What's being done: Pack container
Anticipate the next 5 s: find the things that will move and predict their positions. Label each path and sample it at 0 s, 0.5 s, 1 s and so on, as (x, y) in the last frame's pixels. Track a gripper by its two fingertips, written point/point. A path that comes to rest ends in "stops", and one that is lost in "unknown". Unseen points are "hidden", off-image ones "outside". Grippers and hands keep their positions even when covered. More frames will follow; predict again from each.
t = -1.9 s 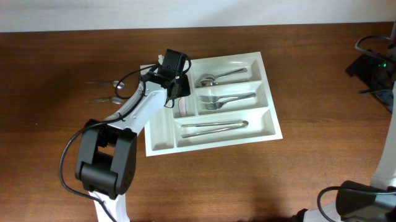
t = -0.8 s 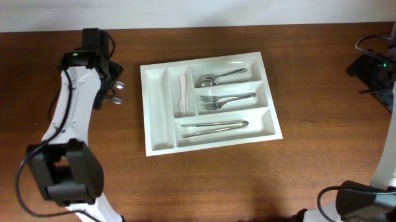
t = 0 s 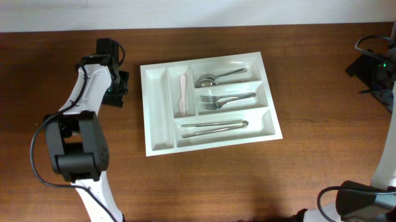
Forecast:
small silver teaspoon: hidden (108, 101) (108, 101) (108, 102) (113, 104) (107, 95) (122, 97) (138, 99) (152, 101) (159, 103) (163, 107)
robot's left gripper: (117, 104)/(121, 86) (103, 110)/(104, 91) (104, 108)/(105, 91) (108, 105)/(108, 104) (114, 109)/(115, 108) (102, 94)/(103, 93) (107, 72)/(109, 71) (148, 89)/(150, 89) (153, 100)/(154, 100) (159, 101)/(160, 101) (154, 101)/(165, 99)

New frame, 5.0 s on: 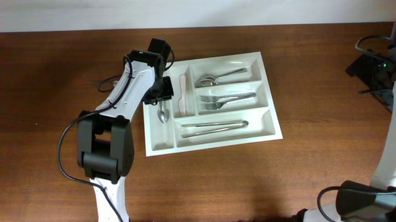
small silver teaspoon: (108, 83) (108, 83) (108, 83) (108, 83) (108, 83) (108, 83) (109, 83) (109, 83) (106, 78) (101, 71) (127, 74)
robot's left gripper: (154, 102)/(165, 99) (128, 69)/(139, 64) (113, 74)/(122, 59) (121, 79)/(128, 63) (108, 88)/(113, 72) (101, 95)/(106, 74) (116, 83)/(117, 80) (119, 82)/(119, 82) (104, 75)/(104, 75) (113, 71)/(113, 71) (153, 82)/(153, 82)

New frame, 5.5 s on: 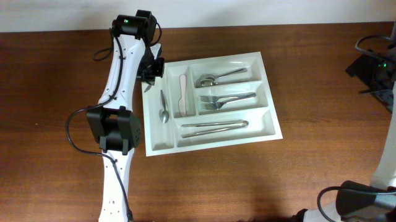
small silver teaspoon: (152, 78) (145, 64) (153, 64) (160, 86) (163, 99) (163, 104) (160, 104) stops
robot's left gripper: (155, 84)/(155, 84) (143, 60)/(143, 60) (156, 69)/(156, 69) (161, 97)/(161, 97) (164, 104)/(164, 104) (164, 109)/(164, 109) (160, 107)/(161, 107) (156, 108)/(163, 107) (131, 76)/(146, 71) (68, 90)/(99, 70) (67, 90)/(97, 70)

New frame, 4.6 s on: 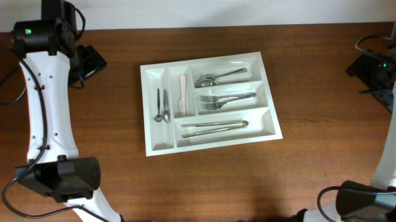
robot's right gripper: (358, 74)/(386, 100) (358, 74)/(386, 100) (358, 74)/(386, 100) (386, 20)/outside (354, 105)/(386, 134) (325, 164)/(354, 191) (348, 115)/(370, 141) (310, 136)/(333, 153) (283, 153)/(315, 155) (277, 162)/(308, 159) (276, 163)/(308, 159)

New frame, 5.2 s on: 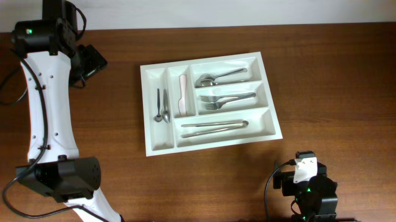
robot's left gripper: (67, 90)/(96, 70) (70, 76)/(99, 55) (72, 89)/(101, 66) (74, 139)/(100, 117) (82, 158)/(110, 141) (93, 167)/(125, 160) (99, 175)/(131, 172) stops

